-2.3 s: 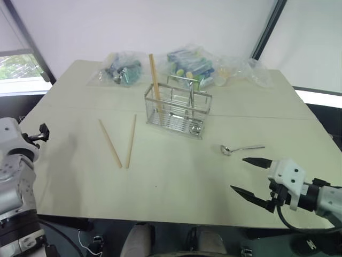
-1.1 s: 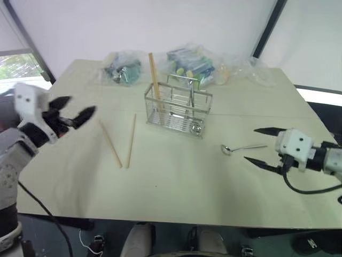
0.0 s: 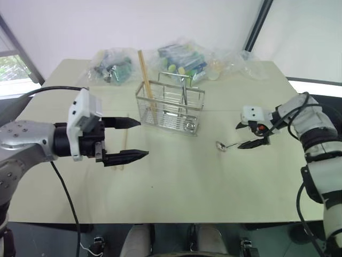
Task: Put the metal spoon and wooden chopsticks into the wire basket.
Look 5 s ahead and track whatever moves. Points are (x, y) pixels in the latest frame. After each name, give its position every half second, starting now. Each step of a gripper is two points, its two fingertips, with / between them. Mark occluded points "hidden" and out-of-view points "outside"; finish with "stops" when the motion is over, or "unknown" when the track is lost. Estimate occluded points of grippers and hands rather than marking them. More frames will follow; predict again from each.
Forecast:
metal spoon: (237, 144) (238, 144) (238, 143) (236, 142) (234, 141) (234, 140) (227, 137) (200, 99) (181, 64) (191, 93) (193, 105)
left gripper: (141, 124)/(149, 153) (148, 123)/(155, 155) (147, 114)/(154, 145) (147, 107)/(155, 137) (148, 102)/(157, 132) (147, 97)/(156, 127) (143, 92)/(154, 121) (141, 86)/(152, 114) (140, 79)/(151, 106) (137, 73)/(150, 100) (107, 83)/(125, 99)
right gripper: (236, 128)/(237, 148) (230, 142)/(231, 148) (229, 145)/(229, 147) (228, 139)/(228, 147) (227, 134)/(227, 146) (227, 137)/(227, 144) (220, 135)/(220, 138) (195, 96)/(195, 99) (178, 53)/(174, 56) (194, 61)/(179, 67) (202, 78)/(188, 93)

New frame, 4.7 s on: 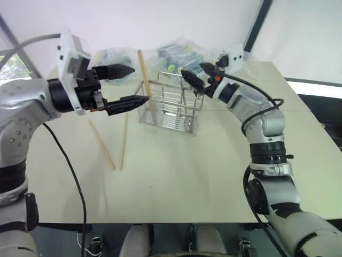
wooden chopstick: (102, 145) (104, 145) (107, 142) (107, 142) (107, 142) (109, 107) (122, 27) (141, 46) (153, 66) (163, 82) (162, 82)
wooden chopstick: (124, 142) (126, 142) (129, 140) (131, 140) stops
left gripper: (135, 70)/(149, 98) (88, 92)/(109, 100) (71, 114)/(93, 112) (81, 119)/(96, 118) (92, 124)/(99, 123) (98, 89)/(102, 88) (110, 4)/(114, 3) (114, 17)/(125, 17) (105, 33)/(124, 34) (96, 72)/(121, 73) (111, 119)/(134, 119)
right gripper: (200, 64)/(181, 71) (203, 87)/(192, 108) (200, 105)/(193, 135) (201, 110)/(192, 137) (203, 114)/(192, 140) (206, 117)/(193, 141) (212, 119)/(197, 142) (213, 118)/(198, 140) (213, 117)/(197, 138) (211, 116)/(196, 137) (208, 118)/(193, 139)

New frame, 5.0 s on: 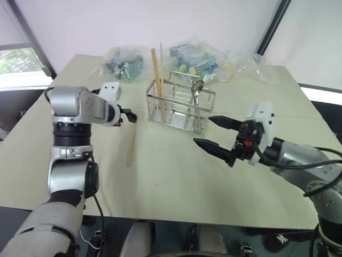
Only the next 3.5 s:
wooden chopstick: (133, 139) (133, 139) (132, 138) (105, 102) (64, 46) (96, 39) (133, 60) (160, 82)
left gripper: (111, 119)/(134, 119) (121, 134)/(143, 133) (128, 133)/(136, 132) (103, 99)/(107, 99) (63, 48)/(67, 47) (89, 26)/(98, 25) (124, 40)/(137, 40) (150, 49)/(174, 49)
right gripper: (208, 118)/(193, 139) (209, 118)/(193, 138) (209, 119)/(193, 139) (209, 114)/(194, 135) (211, 106)/(196, 128) (217, 104)/(200, 125) (222, 103)/(204, 123) (226, 103)/(207, 120)

